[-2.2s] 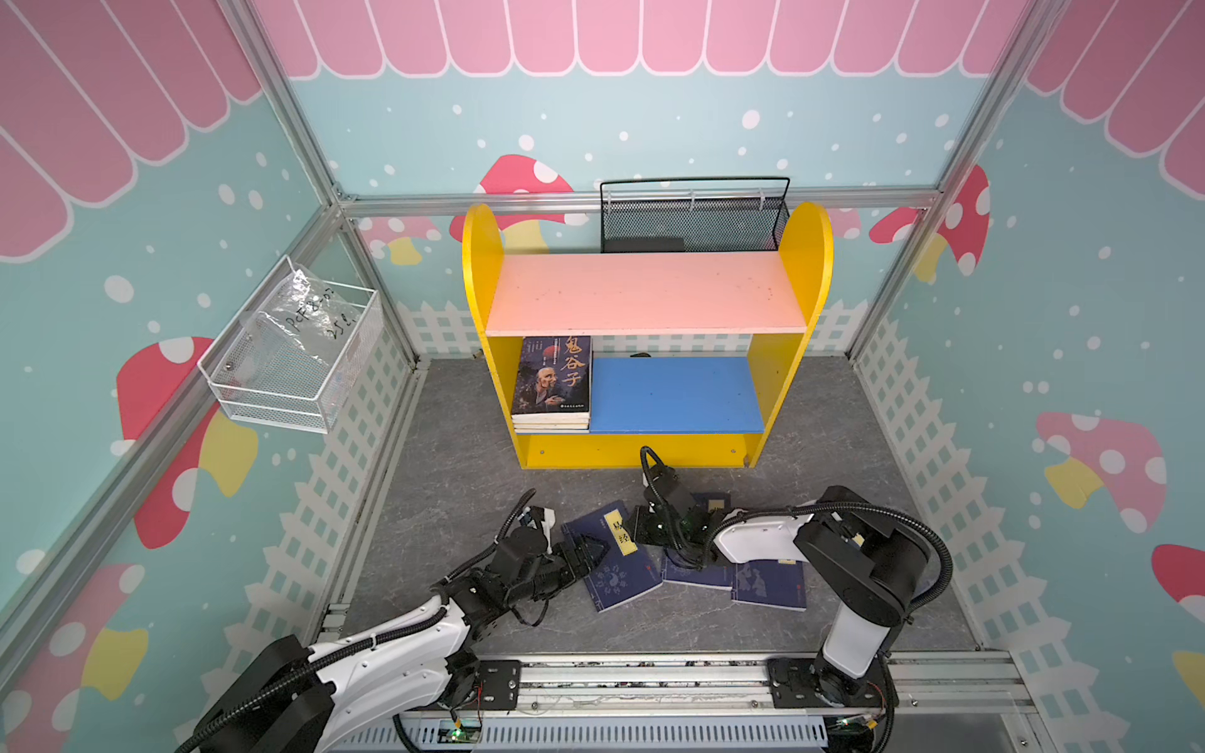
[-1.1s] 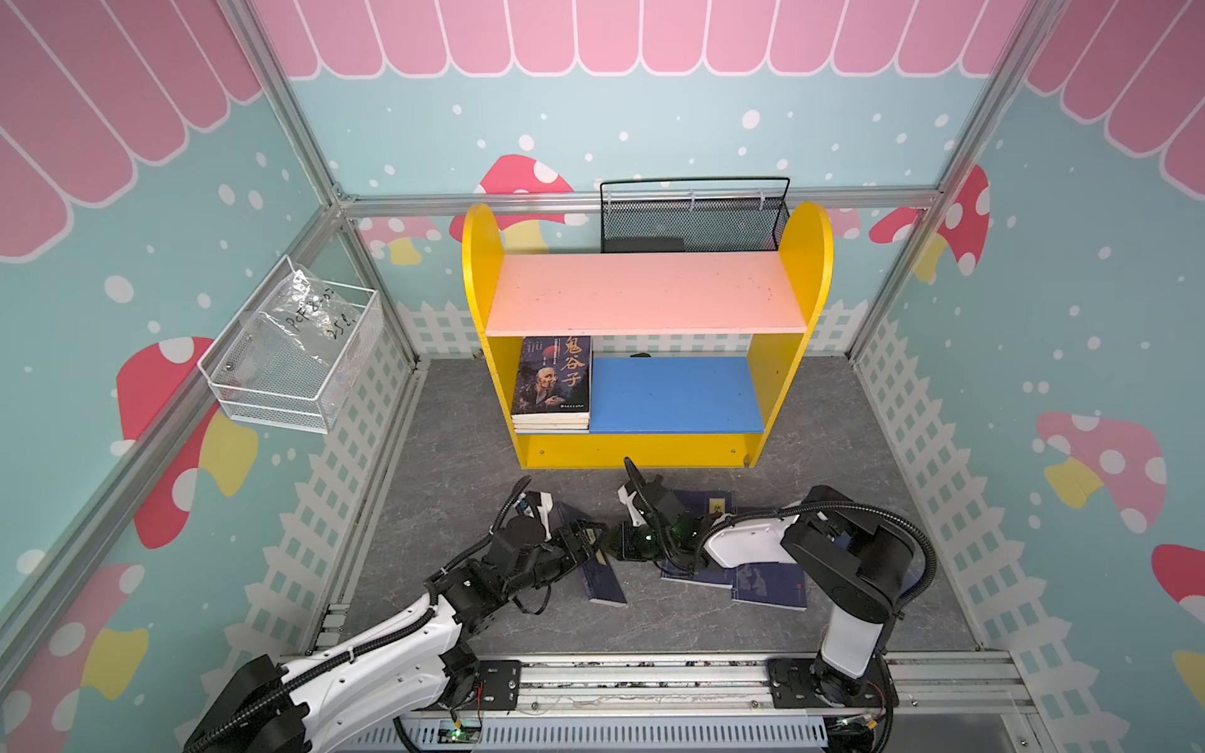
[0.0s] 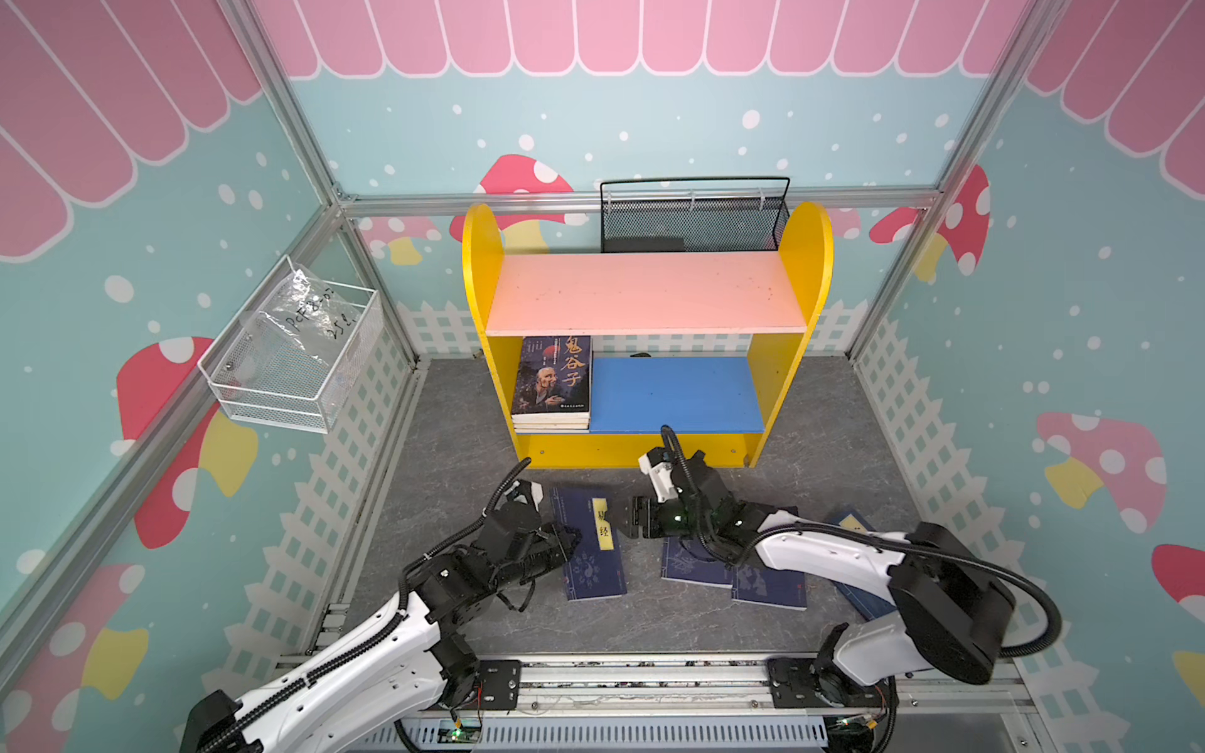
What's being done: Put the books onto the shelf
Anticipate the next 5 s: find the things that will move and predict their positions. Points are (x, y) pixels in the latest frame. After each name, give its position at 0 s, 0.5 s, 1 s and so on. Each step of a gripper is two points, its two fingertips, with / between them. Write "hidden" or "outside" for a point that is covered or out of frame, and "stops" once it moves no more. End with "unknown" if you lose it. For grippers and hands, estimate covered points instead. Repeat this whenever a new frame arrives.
navy book titled 易经: (591, 540) (613, 509) (635, 478) (638, 478) (636, 473) (628, 466) (613, 432) (594, 398) (576, 378) (564, 365) (560, 363)
left gripper: (580, 537)/(578, 544) (602, 502)/(598, 509) (623, 467)/(618, 474) (629, 467)/(623, 474) (629, 463)/(623, 471) (603, 450)/(595, 468) (550, 454)/(542, 481) (522, 467)/(515, 495) (516, 476)/(511, 503) stops
right gripper: (623, 512)/(627, 525) (636, 519)/(642, 532) (650, 525)/(657, 538) (651, 520)/(659, 533) (651, 512)/(659, 523) (645, 504)/(651, 511) (626, 465)/(632, 470) (607, 426)/(613, 431) (594, 401)/(598, 406) (585, 385)/(588, 391) (582, 382)/(586, 388)

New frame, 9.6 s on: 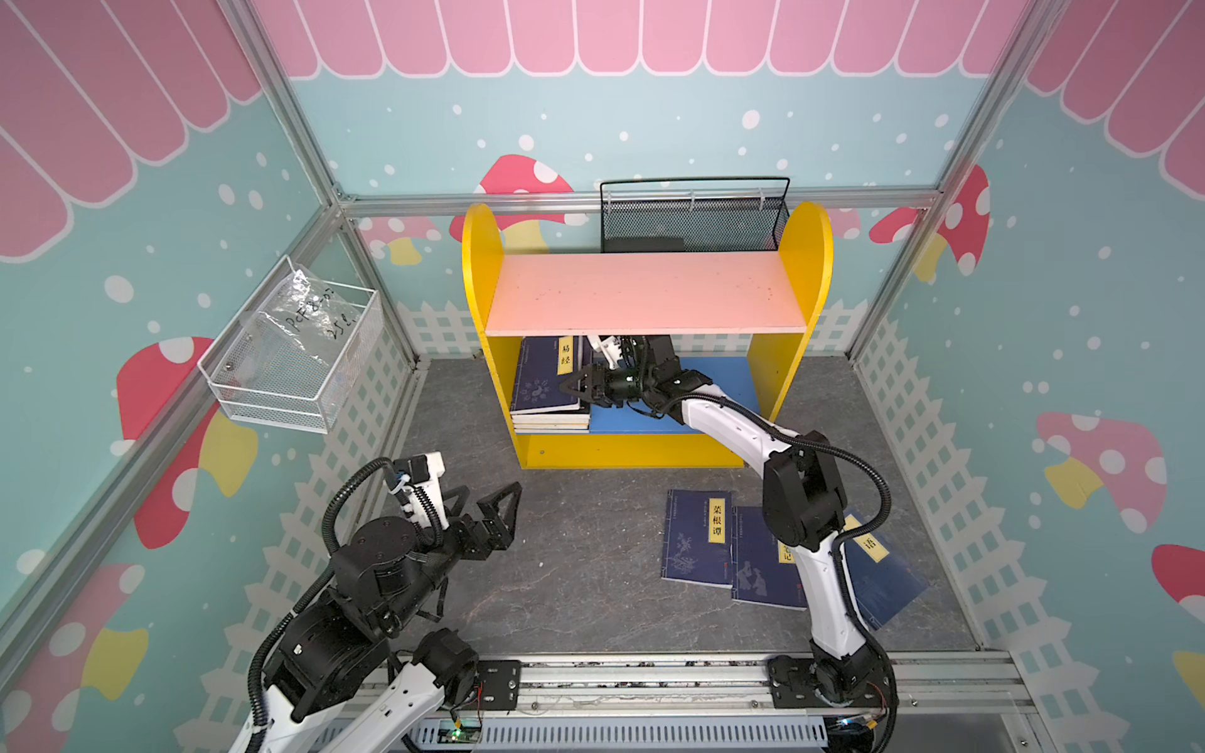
left gripper: (518, 484)/(514, 510) (520, 486)/(516, 512) (520, 486)/(516, 512) (520, 486)/(516, 512) (527, 484)/(522, 511) (559, 494)/(552, 518) (624, 522)/(613, 541) (684, 542)/(671, 557) (699, 538)/(683, 555) (699, 533)/(685, 550) (702, 505)/(689, 529)
right gripper: (561, 380)/(572, 397) (559, 380)/(570, 397) (560, 380)/(571, 397) (565, 381)/(574, 398) (589, 399)/(598, 415) (644, 432)/(651, 450) (700, 481)/(705, 499) (720, 535)/(724, 549) (716, 535)/(721, 548) (712, 529)/(717, 542) (704, 527)/(710, 538)

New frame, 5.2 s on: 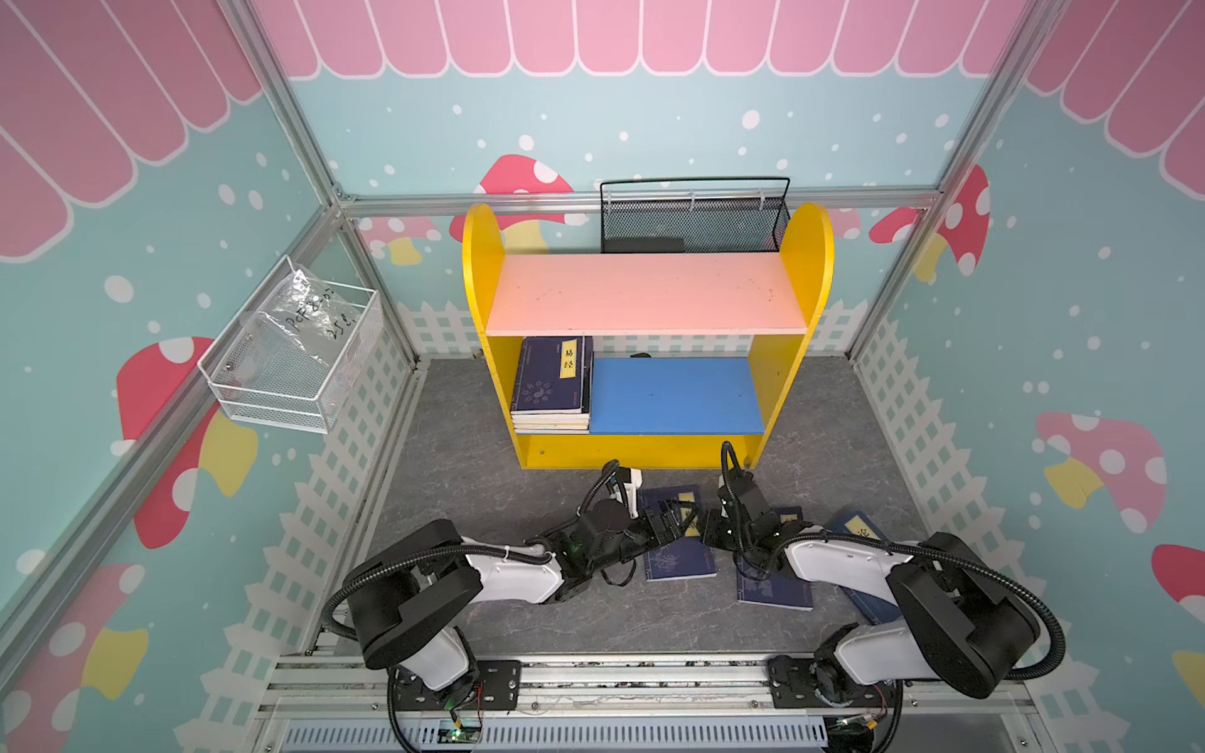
navy book titled 菜根谭: (676, 531) (672, 533) (672, 533) (667, 525) (662, 516) (657, 508) (652, 512) (644, 514) (635, 510) (613, 470) (604, 442)
left gripper: (697, 506)/(685, 531) (668, 525)/(665, 537) (670, 537)/(666, 544) (673, 524)/(667, 537) (677, 511)/(668, 529) (680, 499)/(668, 521) (671, 506)/(660, 525) (653, 524)/(648, 532) (640, 528)/(636, 536) (610, 501)/(605, 508) (595, 480)/(589, 487)
right gripper: (700, 527)/(706, 538) (699, 527)/(704, 538) (697, 533)/(702, 544) (688, 527)/(694, 538) (680, 521)/(686, 533) (672, 516)/(678, 527) (670, 516)/(676, 527) (669, 516)/(674, 527) (660, 514)/(665, 529) (645, 490)/(654, 507) (635, 488)/(645, 504)

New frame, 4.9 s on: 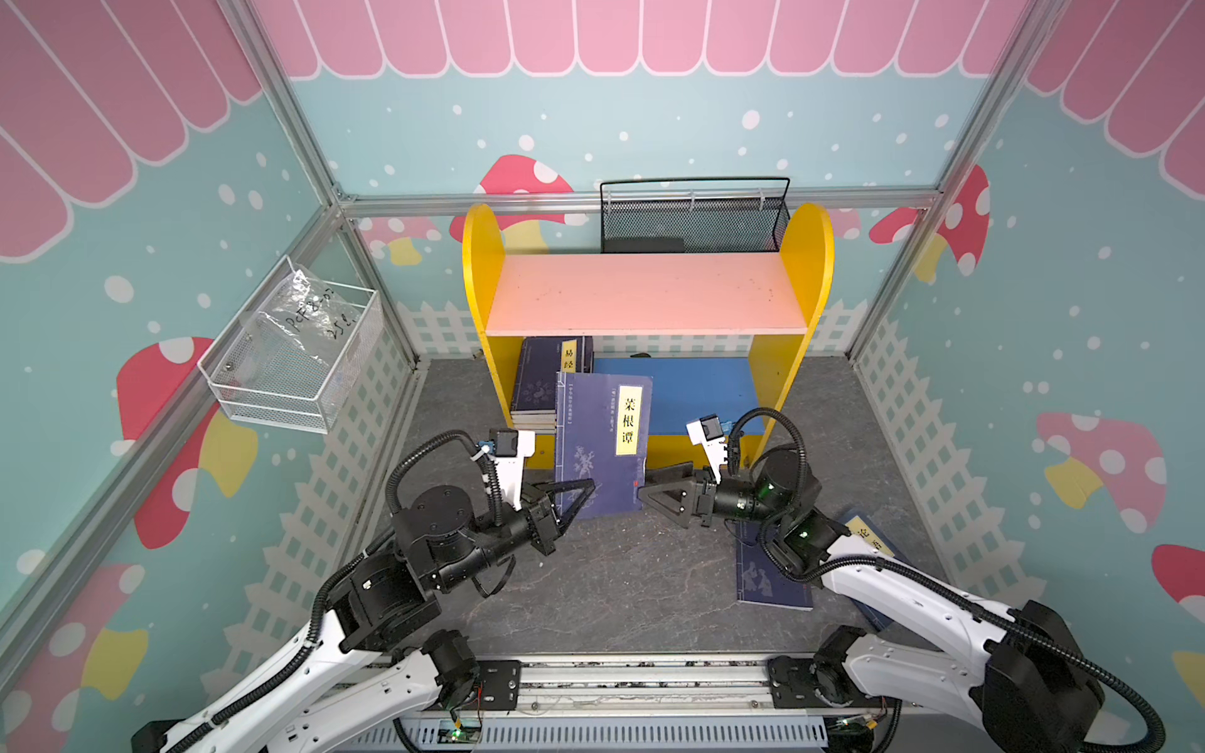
navy book titled 菜根谭: (602, 444) (610, 435) (615, 432) (617, 428) (609, 409) (594, 385) (581, 373) (569, 364) (556, 356) stops
left gripper: (593, 482)/(587, 489) (601, 471)/(595, 478) (604, 467)/(598, 475) (588, 458)/(581, 473) (528, 457)/(525, 482) (502, 466)/(502, 493) stops
right gripper: (636, 488)/(646, 505) (631, 489)/(640, 503) (632, 486)/(640, 495) (631, 481)/(637, 487) (614, 456)/(620, 462) (596, 424)/(602, 430) (587, 407)/(592, 413) (578, 394)/(583, 400) (570, 381)/(574, 387) stops

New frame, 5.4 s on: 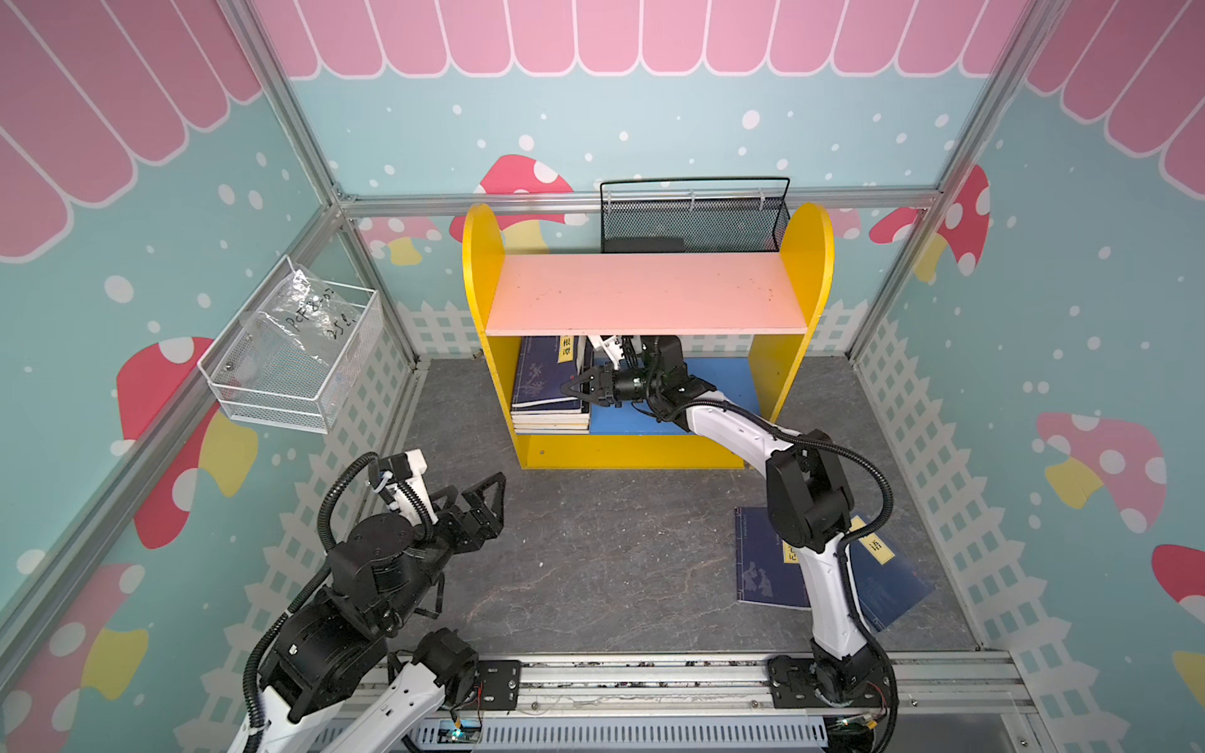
left gripper: (503, 474)/(501, 501) (503, 475)/(501, 501) (501, 476)/(499, 503) (501, 476)/(499, 503) (502, 478)/(500, 504) (503, 478)/(501, 505) (503, 478)/(501, 505) (505, 478)/(503, 505) (524, 484)/(521, 510) (603, 515)/(595, 537) (666, 540)/(653, 559)
right gripper: (569, 384)/(572, 390) (567, 386)/(570, 392) (565, 386)/(570, 393) (565, 384)/(571, 395) (564, 384)/(572, 397) (562, 386)/(572, 399) (561, 388)/(573, 401) (569, 393)/(580, 407) (608, 418)/(617, 433) (694, 476)/(700, 491) (763, 521)/(766, 537)

